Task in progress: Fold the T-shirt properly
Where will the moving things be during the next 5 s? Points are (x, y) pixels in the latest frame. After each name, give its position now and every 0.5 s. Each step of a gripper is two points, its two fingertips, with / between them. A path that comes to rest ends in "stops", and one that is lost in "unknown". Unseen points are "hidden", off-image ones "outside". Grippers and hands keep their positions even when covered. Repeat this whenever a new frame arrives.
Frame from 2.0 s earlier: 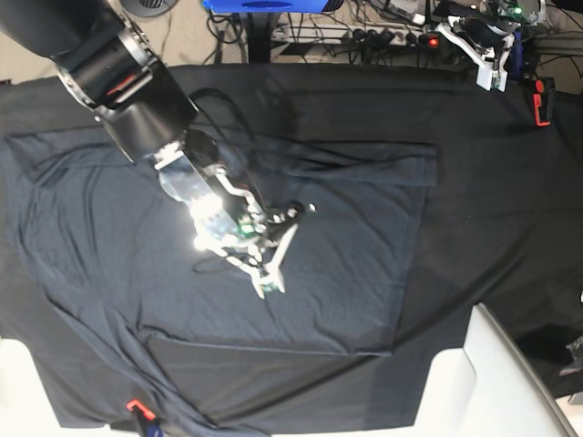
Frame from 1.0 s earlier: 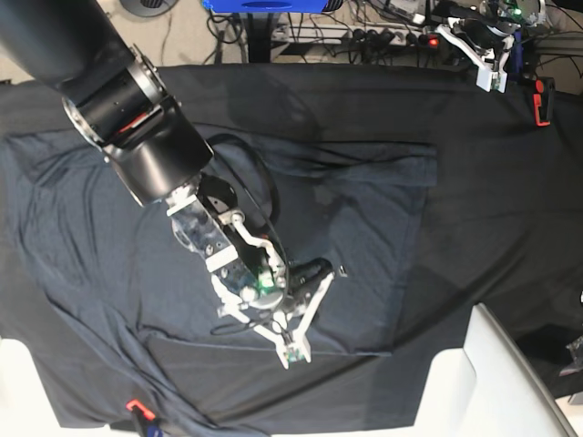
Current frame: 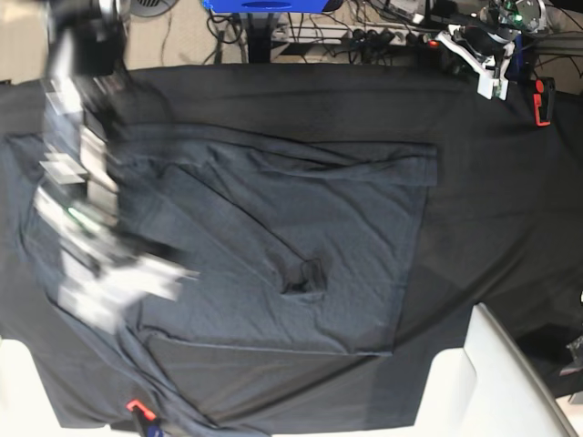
robot's left gripper: (448, 70)/(448, 70) (459, 74)/(435, 73) (470, 78)/(448, 78) (470, 78)/(448, 78) (470, 78)/(448, 78) (470, 82)/(439, 84) (457, 92)/(425, 97) (477, 121)/(446, 124) (454, 131)/(429, 137) (443, 146)/(422, 156) (441, 154)/(420, 164)
robot's right gripper: (172, 303)/(132, 290) (15, 177)/(5, 141) (23, 169)/(16, 134) (11, 162)/(8, 137) (14, 170)/(11, 145) (25, 154)/(25, 153) stops

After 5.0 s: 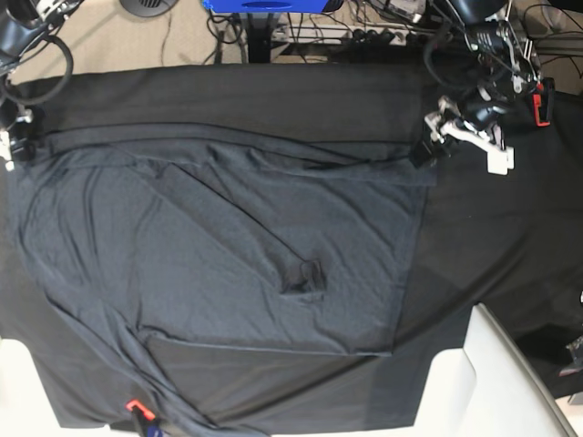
dark gray long-sleeve T-shirt: (210, 249) (210, 249) (210, 249) (211, 247) (215, 239) (221, 215) (225, 203) stops
robot's left gripper: (441, 154)/(420, 164) (438, 156)/(419, 167) (426, 153)/(425, 154) (438, 154)/(437, 155) (449, 138)/(448, 138) (453, 111)/(452, 112) (465, 100)/(464, 101) (464, 99)/(463, 100) (464, 101)/(463, 101) (477, 90)/(445, 99) (567, 124)/(535, 134)
robot's right gripper: (23, 153)/(23, 152) (23, 153)/(23, 152) (23, 153)/(23, 152) (11, 143)/(11, 142) (4, 152)/(3, 151) (6, 137)/(5, 136) (10, 122)/(9, 121) (13, 116)/(12, 114) (13, 120)/(11, 109) (1, 117)/outside outside

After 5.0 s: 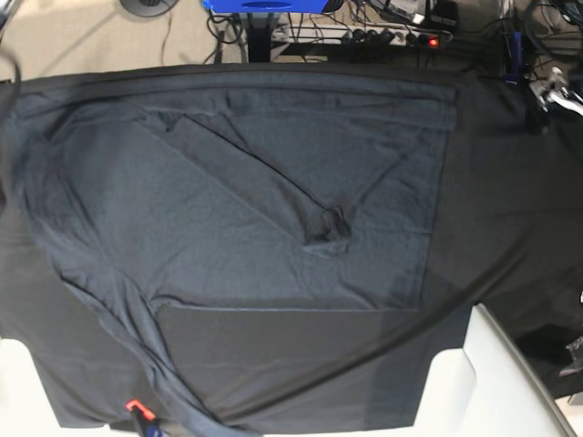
robot's left gripper: (567, 124)/(535, 134) (554, 121)/(521, 129) (554, 122)/(521, 130) (549, 121)/(517, 129) (532, 127)/(498, 133) (532, 126)/(499, 131) (532, 123)/(499, 129) (533, 124)/(499, 130) (532, 127)/(498, 132) (505, 190)/(466, 190) (448, 231)/(414, 237)
robot's right gripper: outside (30, 236)/(11, 225) (38, 231)/(26, 224) (20, 222)/(20, 222) (37, 185)/(37, 185) (47, 224)/(26, 211) (71, 258)/(47, 249) (87, 254)/(63, 246) (79, 257)/(78, 257) (74, 272)/(74, 272) (74, 269)/(74, 268)

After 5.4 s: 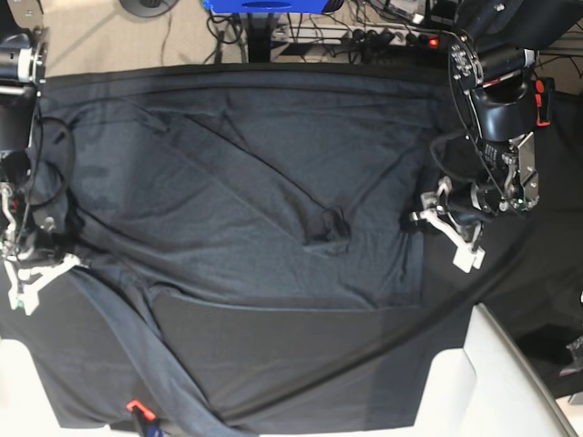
dark gray long-sleeve T-shirt: (229, 199) (230, 194) (231, 189) (231, 187) (231, 187) (231, 187) (230, 188) (229, 188) (229, 188) (232, 198) (233, 203)
robot's left gripper: (419, 225)/(407, 228) (433, 213)/(432, 213) (441, 182)/(440, 182) (483, 201)/(453, 199) (482, 240)/(454, 246) (448, 256)/(423, 266) (466, 253)/(440, 263) (422, 274)/(394, 283) (413, 277)/(412, 277) (444, 302)/(443, 302) (449, 318)/(448, 318)
robot's right gripper: (64, 271)/(63, 271) (66, 265)/(65, 265) (68, 265)/(67, 264) (69, 259)/(69, 259) (68, 259)/(67, 259) (67, 259)/(67, 259) (61, 259)/(61, 259) (62, 259)/(61, 259) (62, 259)/(61, 259) (59, 289)/(59, 289) (57, 298)/(57, 298)

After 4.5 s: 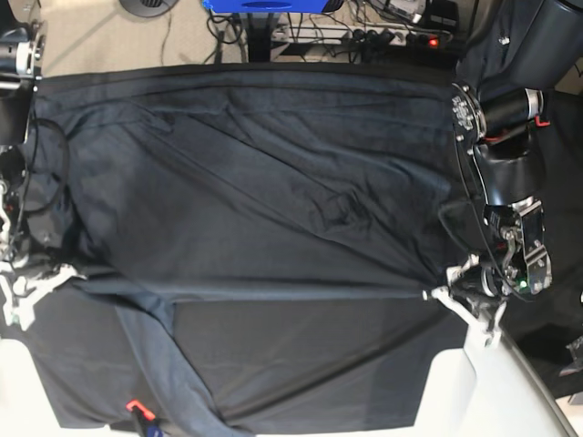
robot's left gripper: (444, 302)/(443, 302) (449, 318)/(448, 318) (455, 307)/(454, 308) (455, 309)/(454, 309) (444, 307)/(443, 307) (445, 302)/(444, 303) stops
robot's right gripper: (59, 289)/(59, 289) (57, 298)/(57, 298) (65, 299)/(64, 299) (54, 293)/(54, 293) (77, 293)/(65, 293) (85, 272)/(57, 273) (88, 272)/(67, 272) (89, 264)/(69, 263) (80, 264)/(79, 264) (77, 281)/(76, 281) (57, 292)/(56, 292)

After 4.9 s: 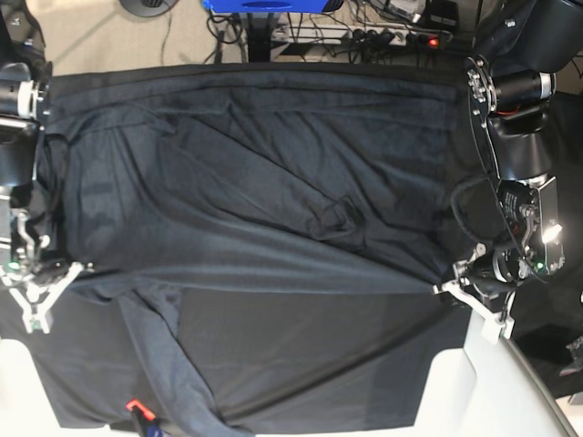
dark gray long-sleeve T-shirt: (235, 194) (232, 187) (230, 180) (228, 175) (228, 173) (229, 170) (229, 169) (228, 165) stops
robot's left gripper: (447, 300)/(446, 301) (448, 283)/(447, 283) (442, 237)/(441, 237) (441, 200)/(440, 199) (441, 196)/(440, 196) (447, 201)/(446, 200) (447, 201)/(446, 200) (456, 202)/(454, 202) (460, 202)/(459, 202) (444, 190)/(443, 190) (445, 190)/(444, 189)
robot's right gripper: (62, 288)/(61, 288) (62, 280)/(61, 280) (59, 253)/(58, 253) (49, 233)/(48, 233) (61, 236)/(60, 236) (63, 226)/(62, 226) (60, 204)/(59, 204) (51, 211)/(50, 211) (53, 222)/(52, 222) (53, 209)/(52, 209) (44, 201)/(43, 201)

